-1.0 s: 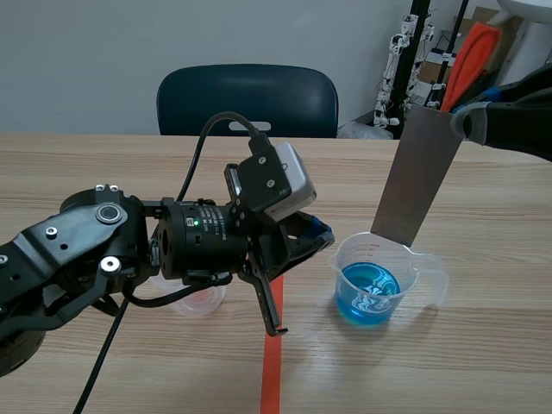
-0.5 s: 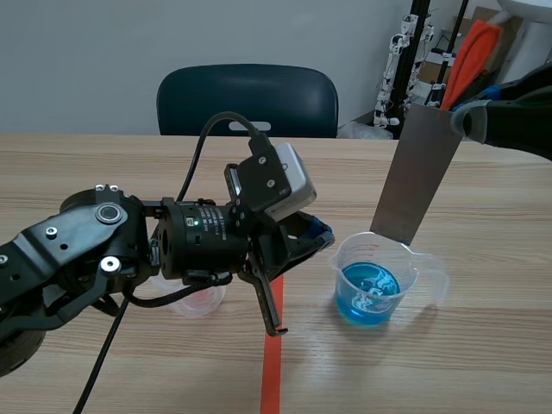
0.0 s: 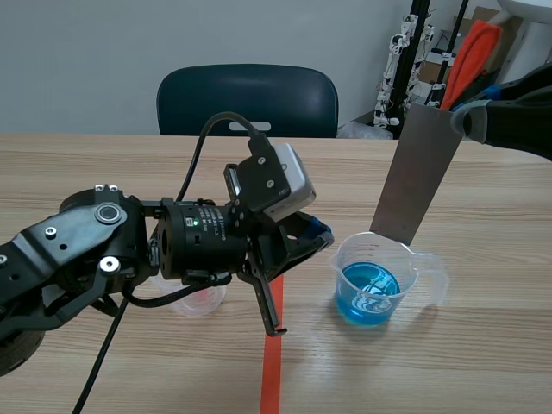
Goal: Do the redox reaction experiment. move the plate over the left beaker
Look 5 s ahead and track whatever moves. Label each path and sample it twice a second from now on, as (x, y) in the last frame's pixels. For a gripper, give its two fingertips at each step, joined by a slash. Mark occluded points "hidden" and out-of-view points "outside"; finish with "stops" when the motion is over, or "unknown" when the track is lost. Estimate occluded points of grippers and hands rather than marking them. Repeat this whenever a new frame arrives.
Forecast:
metal plate with red ribbon loop: (417, 172) (417, 172) (405, 154) (373, 129) (324, 132) (266, 130) (208, 128) (166, 139) (162, 141) (158, 148) (158, 148)
robot's left gripper: (328, 240)/(328, 240) (309, 275)/(309, 275) (238, 277)/(238, 277) (140, 304)/(150, 331) (85, 339)/outside (18, 345)/outside outside/(27, 412) outside outside outside outside
robot's right gripper: (469, 111)/(469, 110) (469, 111)/(469, 110) (454, 92)/(454, 92) (416, 69)/(416, 68) (357, 68)/(357, 67) (298, 48)/(298, 48) (231, 58)/(232, 57) (184, 68)/(184, 68) (174, 70)/(174, 69) (166, 79)/(166, 79) (166, 79)/(166, 79)

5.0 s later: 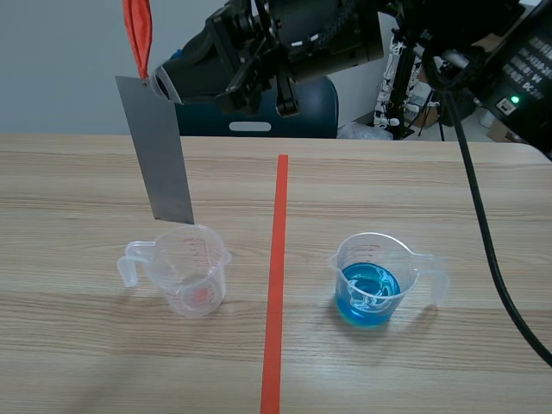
metal plate with red ribbon loop: (158, 148) (149, 149) (145, 149) (146, 150) (146, 153) (144, 159) stops
robot's right gripper: (166, 79)/(166, 79) (156, 80)/(156, 80) (151, 79)/(151, 79) (151, 80)/(152, 79) (152, 80)/(152, 80) (151, 89)/(152, 88) stops

